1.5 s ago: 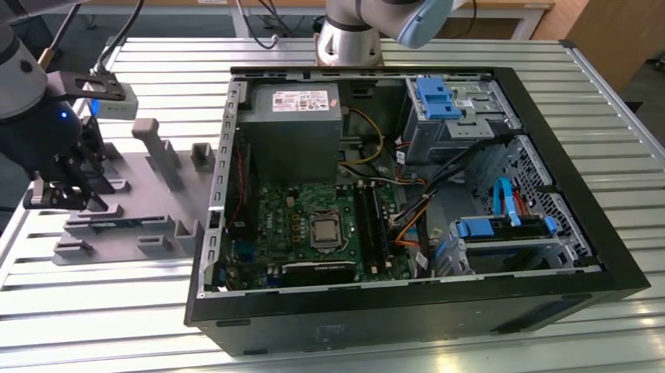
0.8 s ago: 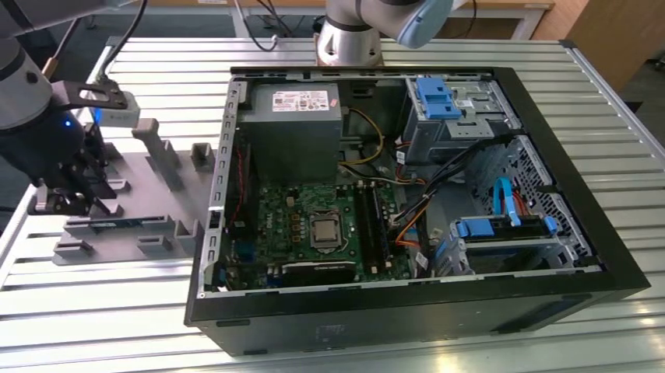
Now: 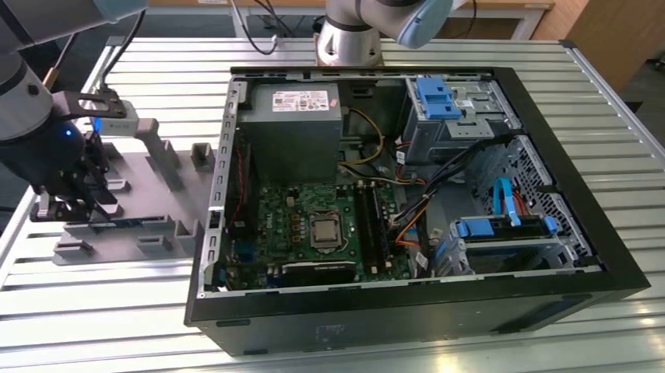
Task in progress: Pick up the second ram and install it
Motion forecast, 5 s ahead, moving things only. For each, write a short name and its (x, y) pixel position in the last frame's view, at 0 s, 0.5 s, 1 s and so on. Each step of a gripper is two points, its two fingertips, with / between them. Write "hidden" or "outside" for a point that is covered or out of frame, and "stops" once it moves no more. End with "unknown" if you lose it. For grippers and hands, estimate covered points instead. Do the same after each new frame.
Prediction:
gripper: (111, 205)/(106, 221) (113, 208)/(107, 223) (115, 211)/(110, 226) (117, 214)/(112, 229) (119, 216)/(114, 231) stops

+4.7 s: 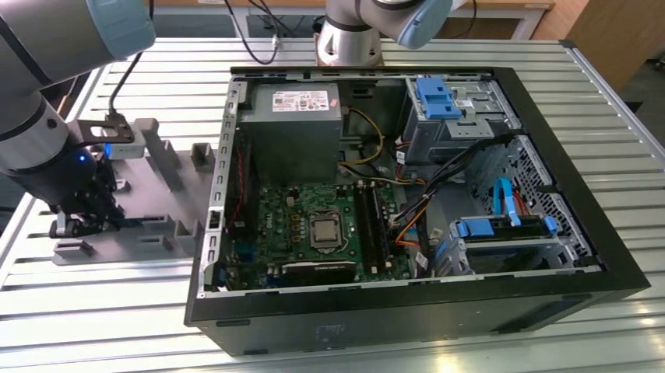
blue RAM stick: (117, 224) (117, 224) (117, 224) (117, 224) (117, 224) (116, 222) (113, 220) (110, 218) (107, 215) (102, 211) (96, 204)
gripper: (118, 220)/(115, 230) (118, 222)/(116, 228) (118, 223)/(116, 228) (117, 224)/(117, 227) (117, 225)/(117, 227) (117, 225)/(117, 227) (117, 224)/(116, 227) (114, 222)/(114, 224) (110, 218)/(110, 220) (105, 212)/(104, 214) (98, 206)/(98, 208)

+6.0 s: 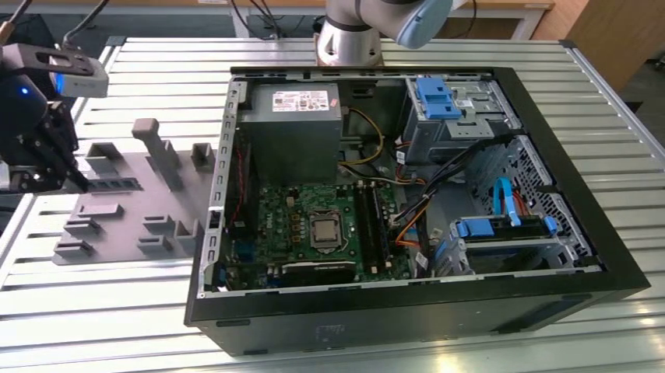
blue RAM stick: (80, 186) (73, 178) (62, 168) (50, 155) (39, 142) (31, 134) (29, 132) (43, 131) (56, 130) (69, 130) (79, 129)
gripper: (83, 190)/(82, 192) (75, 181)/(74, 184) (65, 171)/(64, 174) (54, 159)/(53, 162) (41, 146)/(40, 149) (33, 137)/(32, 140) (34, 137)/(33, 140) (46, 137)/(44, 140) (59, 137)/(58, 140) (75, 137)/(73, 139) (82, 136)/(81, 138)

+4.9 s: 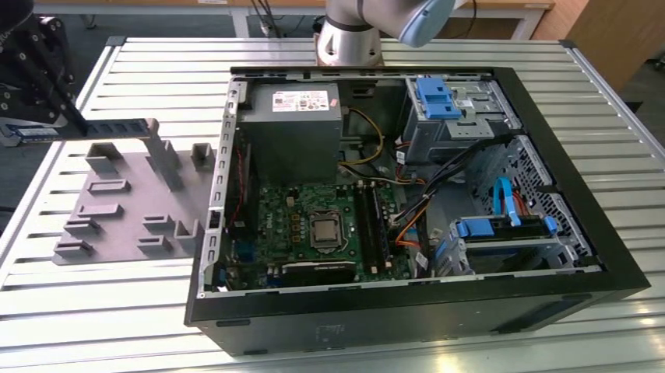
blue RAM stick: (79, 130) (81, 128) (96, 128) (111, 127) (127, 126) (143, 126) (159, 125) (176, 125) (193, 124) (210, 124) (227, 124)
gripper: (82, 136)/(81, 139) (83, 134)/(82, 136) (97, 133)/(96, 136) (112, 133)/(111, 136) (127, 133)/(126, 135) (142, 133)/(142, 135) (159, 132)/(158, 135) (175, 132)/(175, 134) (192, 131)/(191, 134) (209, 131)/(208, 134) (225, 131)/(225, 133)

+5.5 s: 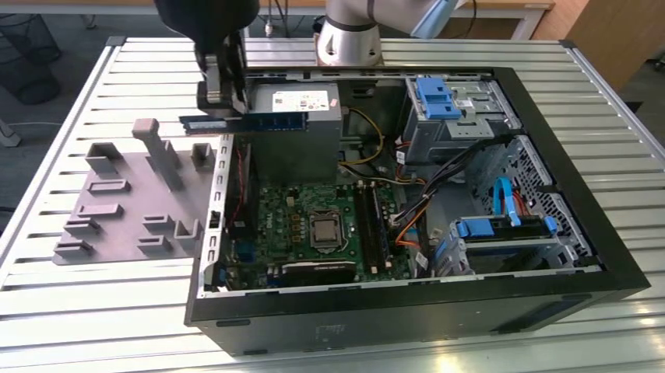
blue RAM stick: (244, 123) (263, 123) (283, 123) (302, 122) (322, 122) (344, 122) (365, 121) (374, 122) stops
gripper: (242, 130)/(241, 133) (258, 130)/(258, 133) (278, 130)/(278, 132) (299, 129)/(299, 132) (319, 129)/(319, 132) (339, 129)/(339, 131) (359, 129)/(359, 131) (368, 129)/(368, 131) stops

